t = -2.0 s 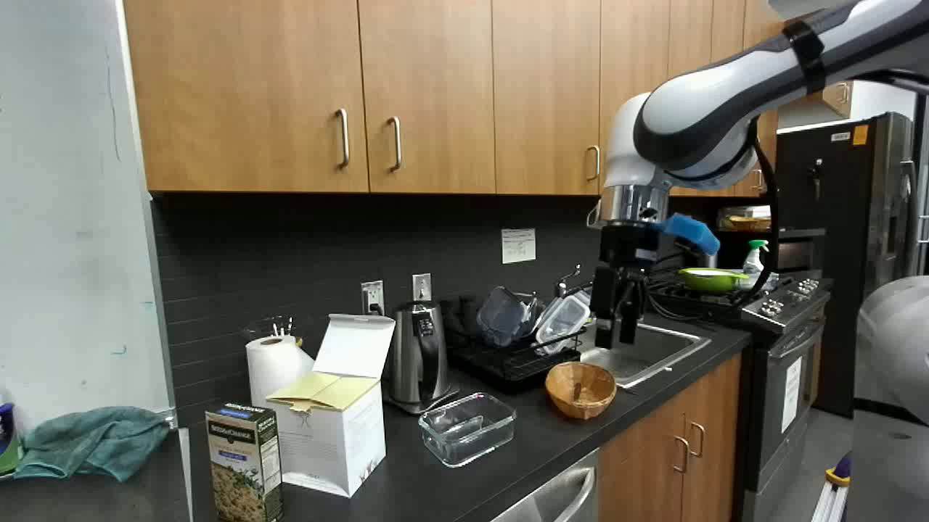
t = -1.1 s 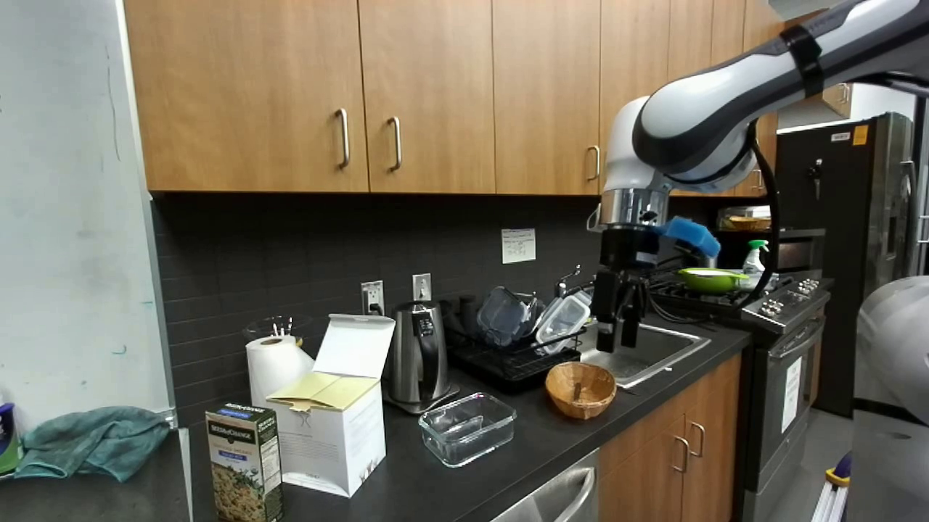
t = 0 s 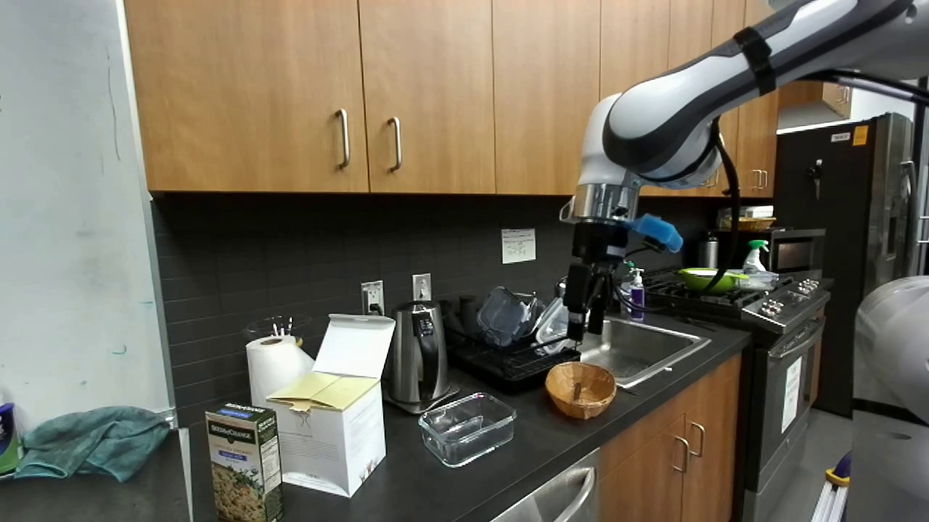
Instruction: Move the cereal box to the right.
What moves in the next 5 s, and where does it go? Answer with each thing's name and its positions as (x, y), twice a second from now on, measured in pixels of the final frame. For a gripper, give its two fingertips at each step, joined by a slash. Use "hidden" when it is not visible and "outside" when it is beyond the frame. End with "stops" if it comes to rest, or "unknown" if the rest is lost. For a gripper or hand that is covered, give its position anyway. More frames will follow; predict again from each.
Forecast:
gripper: (592, 335)/(574, 341) (562, 338)/(546, 346) (527, 339)/(513, 350) (492, 334)/(479, 344) (470, 323)/(455, 333) (450, 314)/(434, 324) (445, 313)/(431, 323) (445, 314)/(431, 323) (445, 314)/(431, 323) (445, 319)/(431, 329) (427, 338)/(414, 352)

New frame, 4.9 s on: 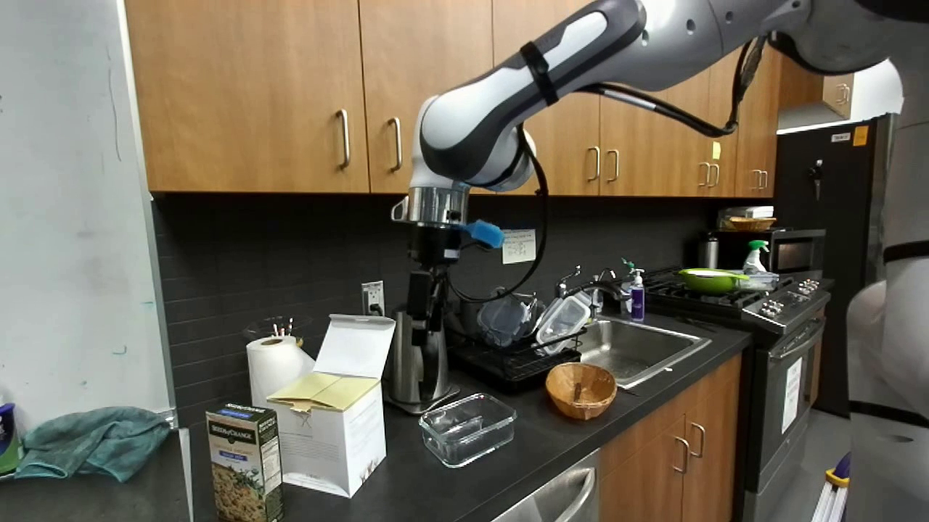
gripper: (433, 331)/(420, 345) (411, 350)/(399, 367) (383, 356)/(371, 376) (355, 362)/(340, 383) (341, 372)/(322, 395) (331, 381)/(308, 406) (320, 388)/(291, 415) (316, 400)/(284, 429) (311, 410)/(278, 441) (305, 416)/(272, 447) (302, 409)/(274, 441)

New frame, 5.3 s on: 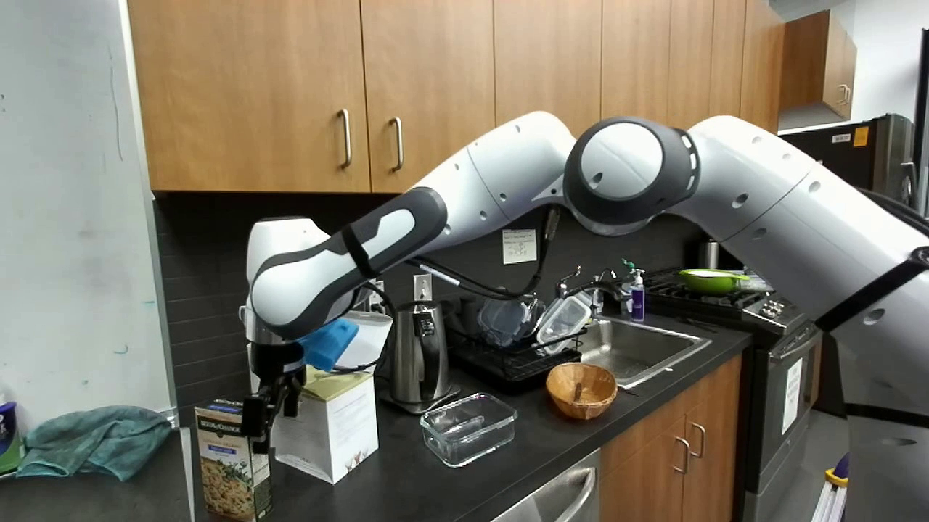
gripper: (289, 415)/(264, 448) (277, 433)/(255, 469) (275, 432)/(254, 466) (275, 432)/(254, 467) (275, 432)/(254, 467) (274, 432)/(253, 467) (265, 433)/(242, 469) (264, 421)/(239, 456) (262, 414)/(233, 449) (265, 415)/(231, 449) (272, 405)/(237, 438)

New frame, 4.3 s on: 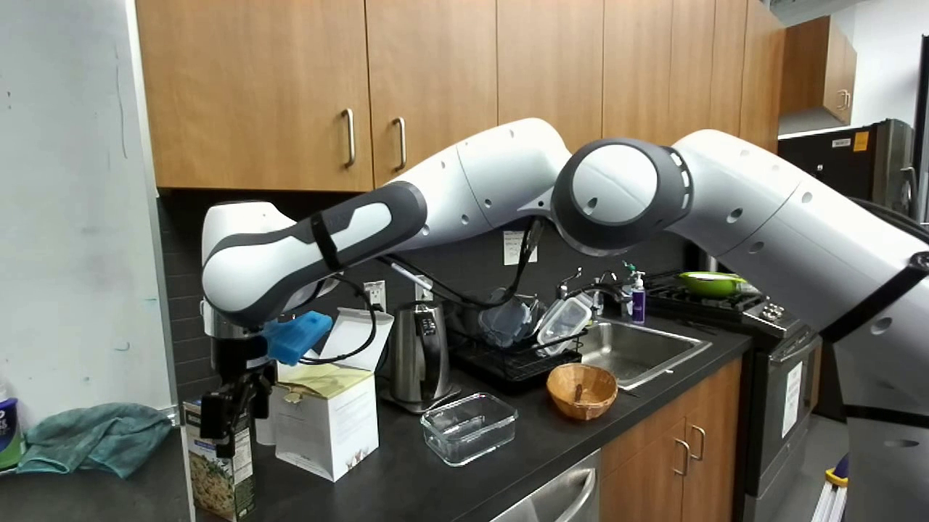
gripper: (260, 416)/(229, 451) (273, 410)/(238, 443) (267, 402)/(231, 435) (266, 401)/(231, 434) (261, 409)/(225, 443) (248, 420)/(224, 443) (242, 421)/(227, 435) (240, 420)/(226, 434) (240, 422)/(226, 435) (238, 417)/(223, 429) (234, 416)/(219, 428)

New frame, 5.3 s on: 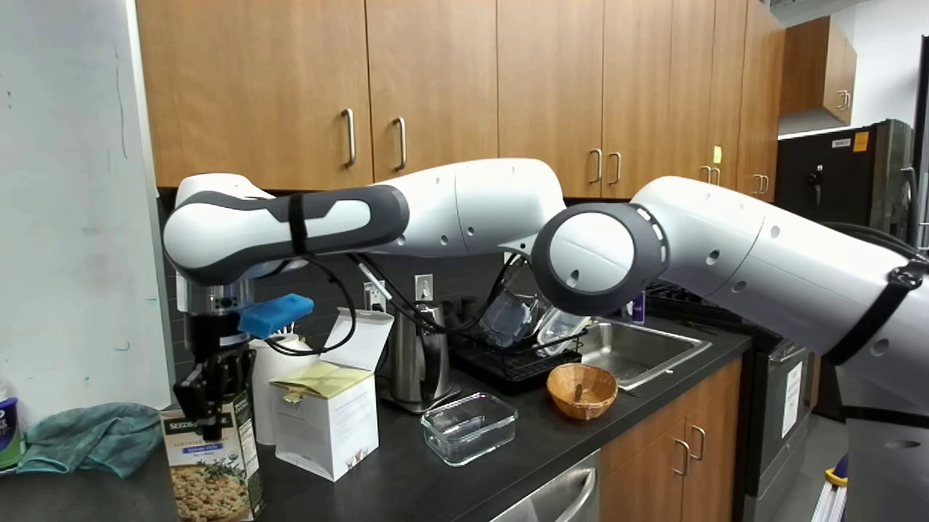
green and tan cereal box: (212, 463) (212, 462) (212, 469) (220, 484) (257, 483) (296, 485) (328, 480) (355, 471) (383, 462) (390, 457) (390, 453)
gripper: (230, 421)/(215, 433) (232, 417)/(217, 429) (231, 425)/(216, 438) (238, 441)/(220, 456) (273, 438)/(255, 453) (312, 448)/(294, 465) (350, 446)/(331, 462) (376, 439)/(356, 452) (395, 426)/(376, 437) (404, 419)/(386, 430) (405, 418)/(387, 430)

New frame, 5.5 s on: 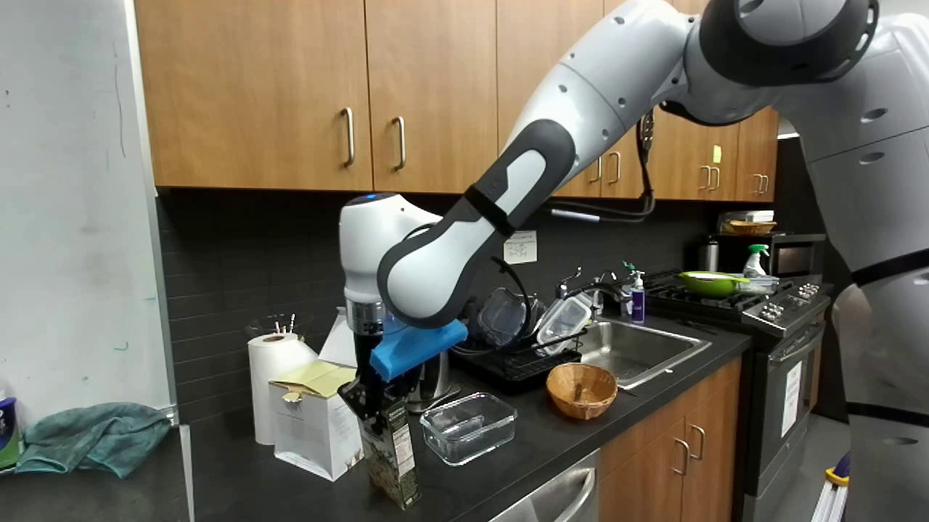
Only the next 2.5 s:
gripper: (395, 419)/(378, 430) (393, 417)/(372, 430) (401, 410)/(357, 435) (400, 398)/(353, 423) (395, 384)/(348, 408) (391, 373)/(344, 399)

